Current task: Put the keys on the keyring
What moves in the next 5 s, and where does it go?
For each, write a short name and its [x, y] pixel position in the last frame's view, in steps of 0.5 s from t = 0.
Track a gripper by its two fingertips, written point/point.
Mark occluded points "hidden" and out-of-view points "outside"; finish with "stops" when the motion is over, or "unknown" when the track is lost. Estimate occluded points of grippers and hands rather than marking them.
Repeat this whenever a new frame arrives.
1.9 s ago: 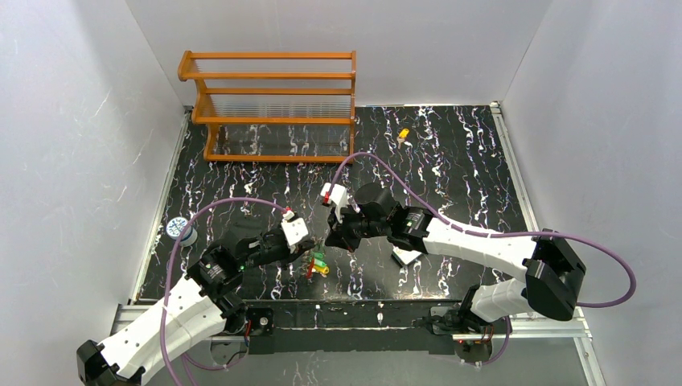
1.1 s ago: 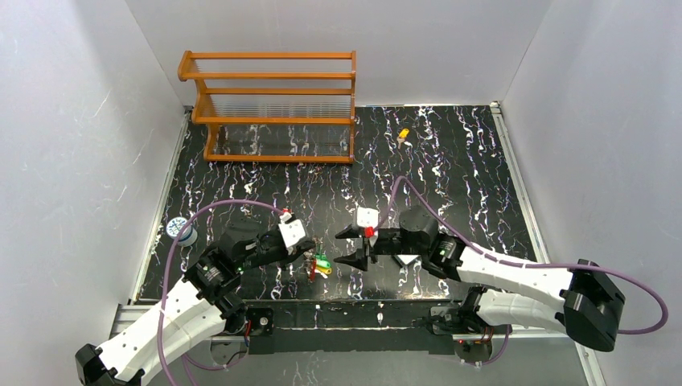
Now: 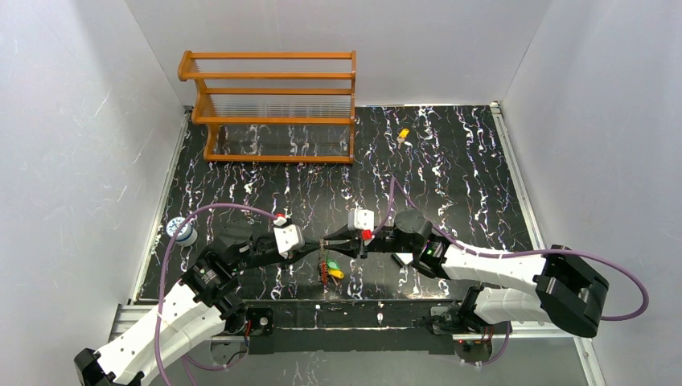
robot's right gripper: [324, 246]/[324, 238] [325, 243]/[325, 243] [325, 234]/[325, 234] [330, 249]/[330, 249] [328, 252]/[328, 252] [326, 251]/[326, 251] [329, 251]/[330, 230] [328, 248]/[327, 228] [322, 249]/[322, 238] stops

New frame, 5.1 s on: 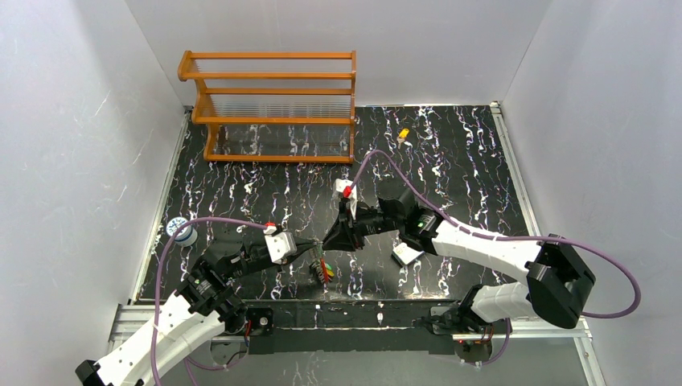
keyring with coloured keys: [322, 265] [321, 265] [321, 265] [321, 265] [322, 265] [322, 267] [328, 263] stops

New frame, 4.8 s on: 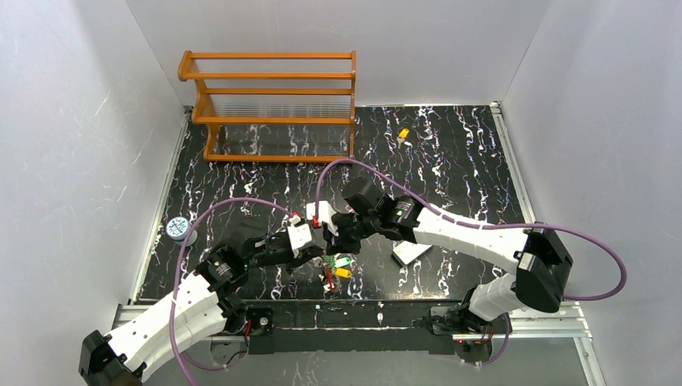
robot's right gripper: [326, 253]/[326, 253] [327, 252]/[327, 233] [326, 253]/[324, 239] [322, 251]/[320, 243] [323, 246]/[323, 246] [326, 247]/[326, 247] [325, 253]/[325, 253] [325, 255]/[325, 255] [324, 254]/[324, 254] [323, 254]/[323, 254] [327, 256]/[327, 230]

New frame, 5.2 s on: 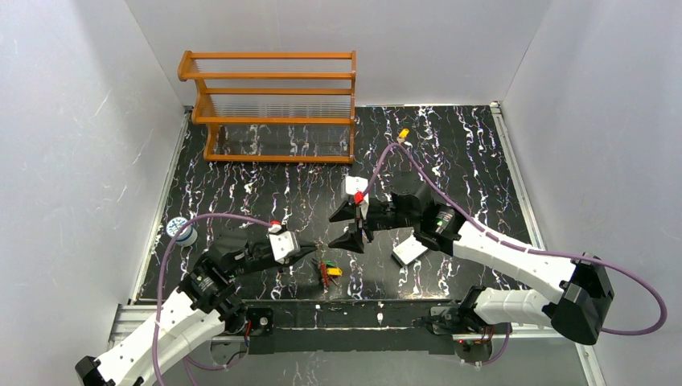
robot's right gripper: [328, 245]/[329, 220] [325, 245]/[325, 230] [324, 242]/[324, 242] [324, 242]/[324, 242] [322, 243]/[322, 243] [330, 255]/[328, 236] [323, 252]/[322, 240] [318, 245]/[318, 243] [321, 241]/[321, 241] [319, 248]/[319, 248] [321, 247]/[321, 247]

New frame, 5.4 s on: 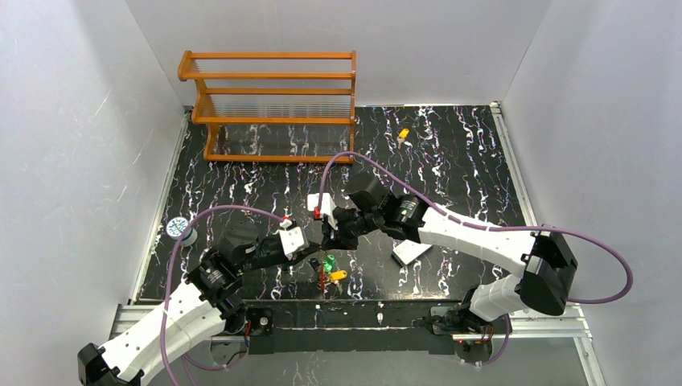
keyring with coloured keys: [328, 269] [327, 267] [316, 263] [314, 263] [316, 264] [318, 264] [319, 265] [319, 265] [319, 265] [323, 264] [329, 265]
robot's right gripper: [321, 249]/[321, 246] [331, 239]/[333, 219] [325, 242]/[323, 230] [317, 243]/[317, 234] [318, 241]/[318, 234] [319, 241]/[320, 233] [317, 242]/[317, 233] [316, 246]/[316, 237] [319, 243]/[319, 243] [324, 237]/[324, 237] [327, 249]/[327, 249]

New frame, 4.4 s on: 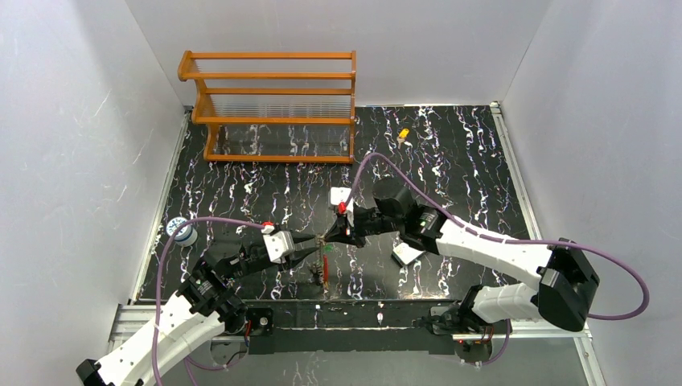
robot's right gripper: [324, 239]/[324, 239] [327, 245]/[327, 245] [327, 251]/[327, 251] [326, 251]/[326, 251] [325, 250]/[325, 250] [326, 250]/[326, 250] [327, 248]/[327, 248] [323, 245]/[323, 245] [323, 246]/[323, 246] [322, 253]/[323, 241] [328, 247]/[328, 232]

